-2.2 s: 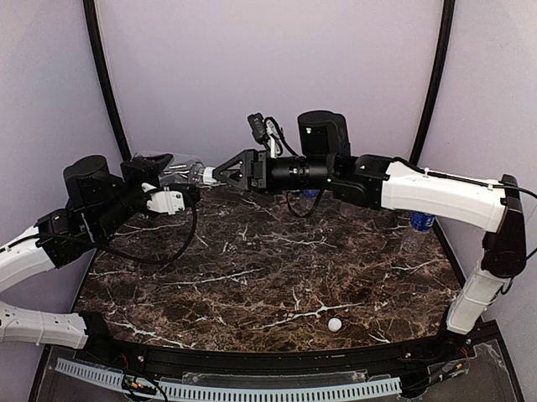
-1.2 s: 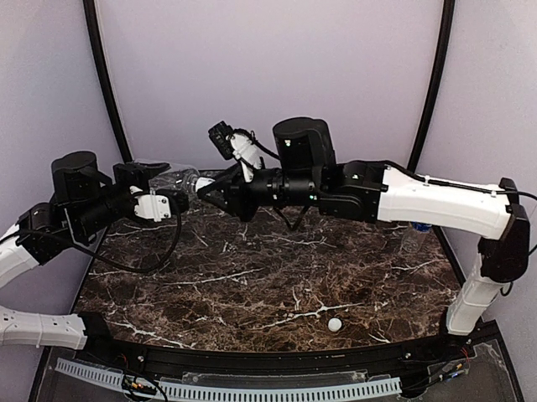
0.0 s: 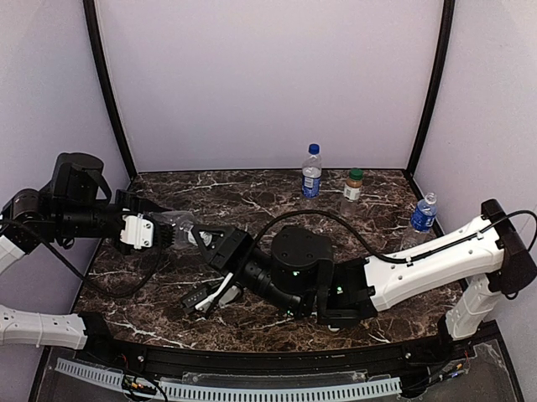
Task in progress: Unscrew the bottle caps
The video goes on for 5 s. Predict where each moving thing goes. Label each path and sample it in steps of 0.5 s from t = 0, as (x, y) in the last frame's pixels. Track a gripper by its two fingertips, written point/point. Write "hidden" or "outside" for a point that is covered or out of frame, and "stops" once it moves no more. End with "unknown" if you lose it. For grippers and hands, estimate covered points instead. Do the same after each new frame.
clear unlabeled plastic bottle: (163, 229) (166, 214) (170, 197) (172, 180) (169, 168) (167, 169) (164, 187) (163, 224) (165, 242) (168, 229) (163, 216)
white bottle cap: (199, 237) (203, 221) (208, 203) (211, 184) (209, 174) (208, 174) (204, 193) (199, 230) (199, 250) hidden hidden
robot's left gripper: (170, 212)/(167, 235) (170, 210)/(167, 234) (169, 189)/(171, 213) (169, 163)/(173, 184) (167, 154)/(172, 174) (167, 153)/(172, 173) (168, 167)/(172, 189) (175, 216)/(172, 238) (171, 230)/(167, 251) (164, 215)/(167, 236) (155, 215)/(164, 235)
robot's right gripper: (203, 234)/(196, 228) (206, 230)/(193, 213) (218, 232)/(219, 183) (230, 146)/(253, 141) (208, 163)/(223, 170) (204, 173)/(209, 176) (200, 194)/(206, 189) (206, 252)/(206, 236) (207, 241)/(202, 232) (280, 192)/(290, 183) (303, 306)/(312, 300)

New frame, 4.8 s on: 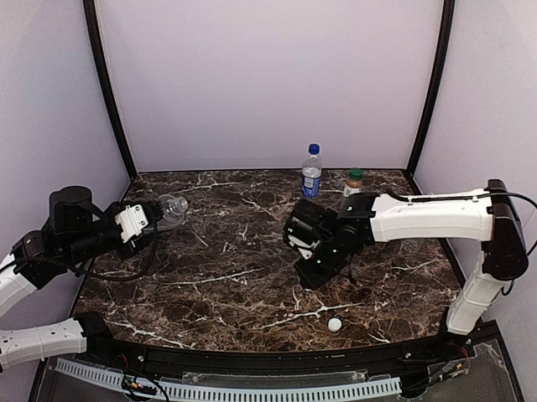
clear unlabeled plastic bottle: (162, 214) (165, 219) (169, 223) (170, 238) (170, 242) (170, 242) (174, 245) (233, 244) (341, 220) (395, 195) (405, 195)
robot's left gripper: (154, 210)/(162, 230) (157, 217)/(166, 237) (165, 221)/(171, 244) (172, 232)/(174, 257) (173, 233)/(175, 258) (174, 233)/(175, 258) (173, 228)/(175, 264) (170, 219)/(176, 265) (150, 231)/(170, 258) (136, 227)/(159, 243) (134, 226)/(157, 240)
robot's right gripper: (304, 284)/(313, 277) (302, 328)/(311, 321) (272, 310)/(301, 285) (194, 218)/(209, 182) (174, 229)/(182, 207) (174, 233)/(180, 215) (174, 222)/(178, 214) (226, 209)/(233, 202) (355, 183)/(363, 181) (397, 169)/(404, 169) (410, 170)/(416, 171)

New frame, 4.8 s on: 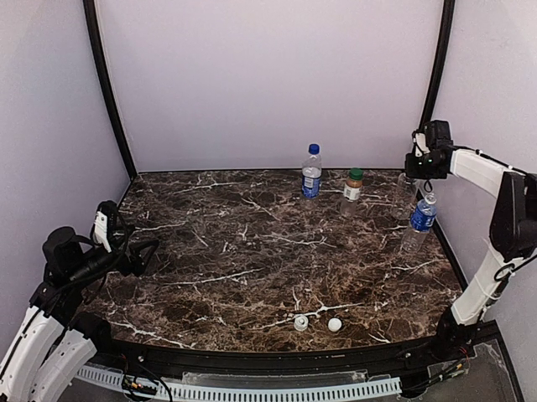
bottle with brown and white label: (352, 193) (352, 193) (352, 193) (352, 193) (352, 193) (352, 193) (351, 194) (352, 188) (296, 190) (215, 224) (181, 226)
green bottle cap: (356, 173) (356, 173) (356, 173) (356, 173) (356, 173) hidden hidden hidden (300, 163) (236, 194) (202, 197)
robot's left gripper: (134, 227)/(157, 241) (134, 226)/(156, 240) (133, 226)/(156, 240) (133, 226)/(156, 240) (133, 225)/(155, 239) (132, 224)/(155, 239) (133, 225)/(155, 239) (133, 225)/(155, 240) (142, 227)/(160, 244) (171, 216)/(174, 249) (181, 221)/(184, 250)
robot's right gripper: (408, 170)/(414, 170) (410, 169)/(416, 170) (409, 173)/(415, 173) (403, 168)/(422, 170) (371, 151)/(397, 147) (348, 172)/(371, 167) (347, 175)/(359, 172) (350, 172)/(360, 170) (318, 150)/(328, 147) (213, 197)/(222, 192) (191, 190)/(199, 186)

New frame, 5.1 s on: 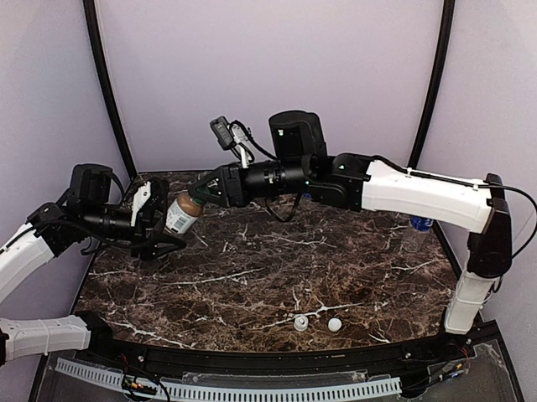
bottle with brown and white label: (176, 223) (170, 209) (165, 184) (167, 188) (166, 215) (165, 244) (164, 250) (171, 223) (168, 207) (166, 205) (165, 211)
green bottle cap: (198, 193) (196, 186) (196, 174) (200, 187) (199, 215) (198, 246) (197, 254) (203, 218) (201, 200) (200, 198) (197, 203)
robot's left gripper: (181, 220)/(185, 244) (173, 209)/(179, 229) (160, 173)/(168, 195) (164, 178)/(170, 199) (167, 190)/(171, 212) (170, 239)/(169, 262) (171, 244)/(168, 267) (173, 219)/(175, 242) (166, 191)/(173, 212) (166, 192)/(172, 213) (164, 196)/(170, 218)
robot's right gripper: (191, 191)/(199, 187) (190, 196)/(212, 187) (194, 190)/(214, 185) (197, 187)/(204, 186) (196, 206)/(203, 200) (197, 258)/(194, 238) (203, 259)/(194, 245) (204, 259)/(207, 203) (196, 191)/(221, 176) (195, 193)/(207, 192) (190, 203)/(198, 197)

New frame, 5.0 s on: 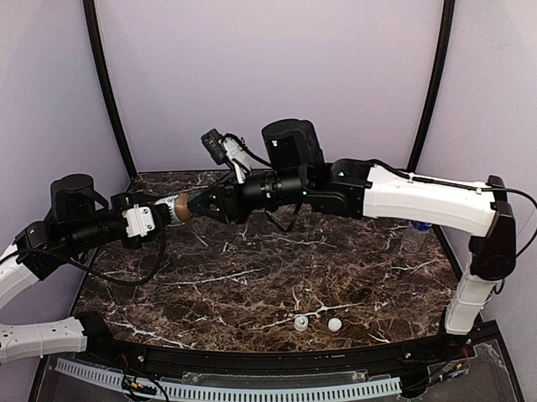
bottle with brown and white label: (165, 212) (163, 259) (164, 261) (165, 256) (143, 230) (128, 216) (132, 221) (135, 227) (135, 229) (144, 227) (208, 220)
green bottle cap: (196, 203) (192, 265) (200, 257) (256, 214) (328, 275) (357, 309) stops
robot's left gripper: (165, 199)/(170, 221) (170, 250)/(167, 273) (169, 252)/(166, 275) (170, 251)/(169, 273) (150, 231)/(161, 245) (132, 221)/(144, 229) (140, 226)/(150, 237) (144, 229)/(152, 243) (144, 230)/(152, 244) (145, 231)/(153, 244) (142, 225)/(156, 250)
robot's right gripper: (189, 208)/(198, 200) (194, 275)/(188, 255) (200, 270)/(189, 258) (246, 201)/(253, 180) (332, 272)/(345, 267) (351, 308)/(364, 305) (331, 288)/(362, 282) (166, 211)/(192, 183) (121, 200)/(145, 177) (128, 201)/(138, 192) (172, 200)/(182, 190)

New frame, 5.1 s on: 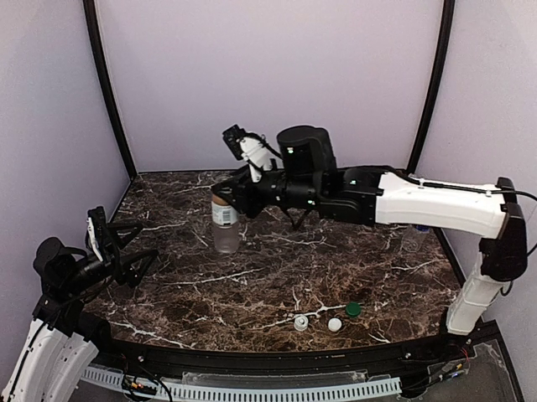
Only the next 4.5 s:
bottle with brown and white label: (225, 219) (348, 201) (358, 191) (363, 184) stops
robot's right gripper: (217, 188)/(228, 178) (345, 180)/(357, 177) (356, 171)/(367, 169) (363, 166)/(373, 164) (358, 167)/(371, 165) (349, 164)/(376, 159) (317, 138)/(340, 125) (300, 139)/(322, 134) (303, 151)/(315, 148) (305, 150)/(312, 148)

